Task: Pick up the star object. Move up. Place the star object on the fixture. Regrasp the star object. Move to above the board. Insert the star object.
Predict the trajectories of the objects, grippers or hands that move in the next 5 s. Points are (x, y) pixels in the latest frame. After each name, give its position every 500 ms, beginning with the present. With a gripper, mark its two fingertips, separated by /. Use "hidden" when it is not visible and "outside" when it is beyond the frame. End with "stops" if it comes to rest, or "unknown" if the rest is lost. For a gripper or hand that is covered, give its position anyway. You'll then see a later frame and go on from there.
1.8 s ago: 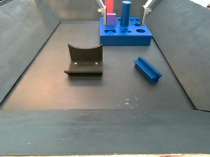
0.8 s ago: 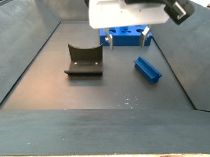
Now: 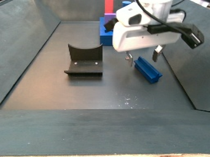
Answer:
blue star peg: (148, 70) (147, 70) (147, 70) (146, 69) (147, 65) (151, 54) (154, 44) (156, 34) (153, 19) (146, 7) (134, 3)
gripper: (131, 66)/(152, 62) (133, 71)/(152, 67) (137, 70)/(146, 68) (137, 69)/(146, 67) (138, 65)/(147, 63) (139, 56)/(149, 54) (141, 45)/(151, 44) (144, 33)/(156, 32) (146, 19)/(158, 19) (134, 11)/(147, 12) (122, 6)/(135, 7)

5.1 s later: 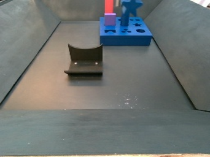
blue star peg: (131, 3) (121, 4) (109, 10) (98, 15) (90, 16) (86, 26) (86, 45) (85, 55) stops
gripper: (119, 5)/(133, 6) (109, 8)/(122, 9) (98, 14)/(111, 15) (90, 14)/(102, 15) (82, 13)/(95, 14) (80, 25)/(92, 25) (80, 44)/(90, 43) (79, 52)/(90, 51) (71, 47)/(95, 47) (68, 31)/(94, 31) (67, 12)/(94, 11)

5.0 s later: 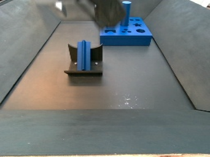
blue star peg: (84, 55) (84, 55) (84, 55) (84, 55) (84, 55) (84, 55) (84, 55) (84, 55) (85, 55) (85, 55) (84, 47)
gripper: (67, 12)/(94, 11) (68, 5)/(96, 3) (69, 7)/(96, 4) (68, 7)/(96, 4) (69, 6)/(97, 4) (68, 4)/(98, 3) (68, 4)/(98, 2) (73, 26)/(100, 22) (75, 43)/(100, 40) (75, 53)/(98, 51) (78, 43)/(89, 43)

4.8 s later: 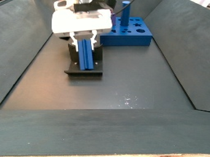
blue star peg: (86, 54) (82, 37) (78, 19) (73, 2) hidden hidden hidden hidden hidden hidden hidden
gripper: (80, 51)/(91, 50) (76, 33)/(87, 32) (72, 12)/(84, 11) outside outside outside outside outside outside outside outside

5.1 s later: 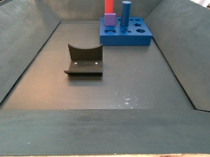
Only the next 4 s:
blue star peg: hidden hidden hidden (142, 0) (144, 1) (141, 7) (139, 12) (139, 14) (138, 18)
gripper: outside outside outside outside outside (136, 3)/(144, 4) (135, 9)/(142, 9) (135, 10)/(143, 10) (134, 15)/(141, 17)

